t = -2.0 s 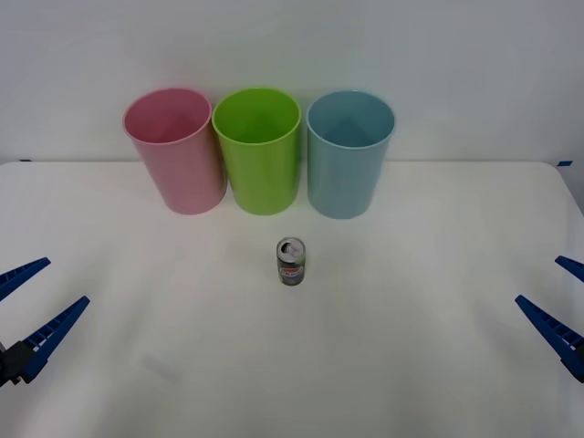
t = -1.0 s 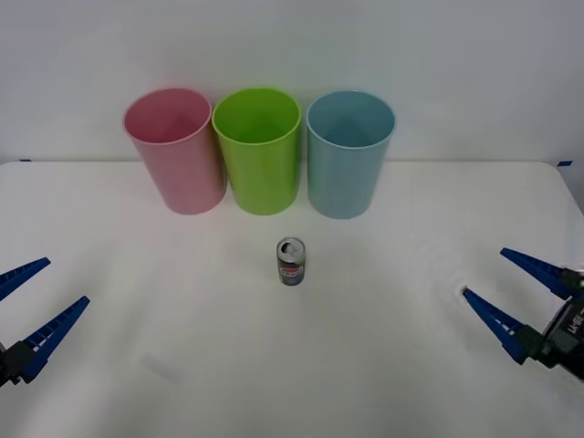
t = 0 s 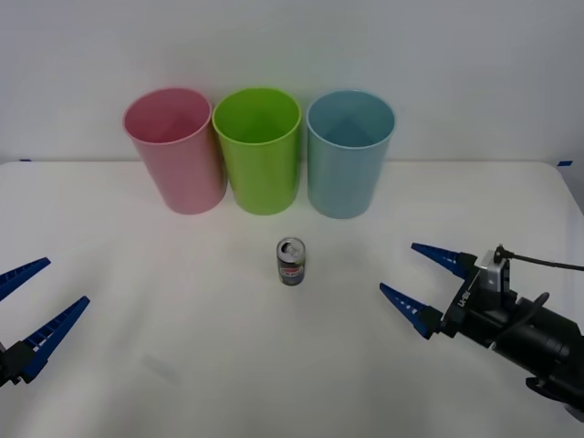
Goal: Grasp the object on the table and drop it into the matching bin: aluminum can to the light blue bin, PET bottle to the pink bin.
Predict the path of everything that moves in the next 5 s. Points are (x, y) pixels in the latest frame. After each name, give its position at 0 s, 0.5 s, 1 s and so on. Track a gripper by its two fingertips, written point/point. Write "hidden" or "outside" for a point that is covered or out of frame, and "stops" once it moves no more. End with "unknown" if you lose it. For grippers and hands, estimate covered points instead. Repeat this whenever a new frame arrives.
black aluminum soda can: (291, 261) (291, 261) (291, 261) (291, 261) (291, 261) (291, 261) (291, 261) (301, 253) (312, 243) (325, 232) (363, 200)
robot's right gripper: (382, 283)/(412, 247) (343, 286)/(374, 248) (314, 284)/(346, 246) (292, 282)/(324, 245) (278, 277)/(309, 241) (266, 272)/(298, 237) (267, 271)/(296, 239) (279, 257)/(283, 252) (286, 247)/(288, 245) (313, 229)/(316, 227) (344, 195)/(346, 194)

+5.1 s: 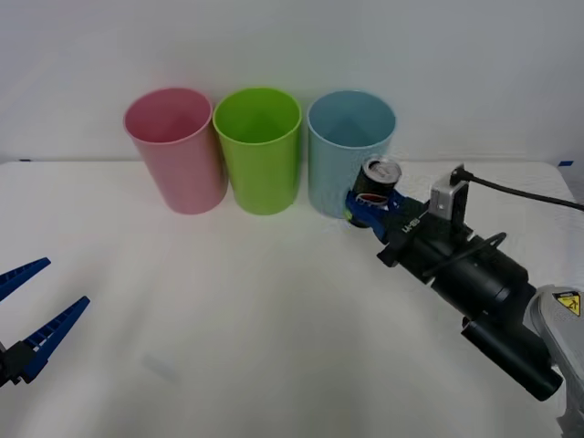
black aluminum soda can: (373, 192) (405, 145) (409, 100) (388, 74) (370, 68) (367, 69) hidden hidden hidden hidden hidden
robot's right gripper: (353, 182)/(356, 180) (383, 134)/(386, 133) (386, 91)/(390, 90) (369, 66)/(372, 65) (355, 61)/(358, 61) (346, 66)/(364, 62) (332, 72)/(380, 62) (344, 81)/(393, 67) (362, 113)/(411, 93) (389, 170)/(435, 141) (419, 234)/(459, 193)

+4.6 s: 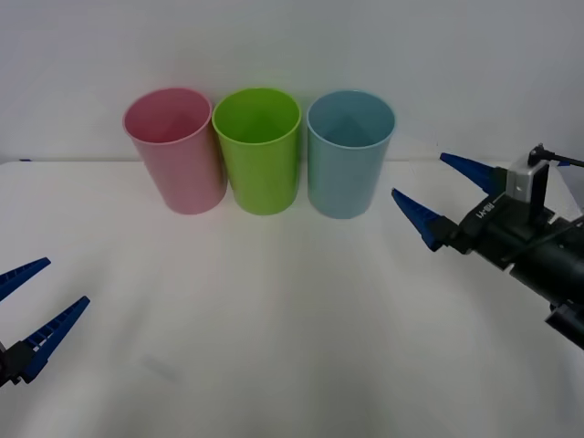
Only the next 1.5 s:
robot's right gripper: (395, 183)/(440, 152) (425, 247)/(464, 204) (457, 308)/(494, 256) (482, 336)/(519, 284)

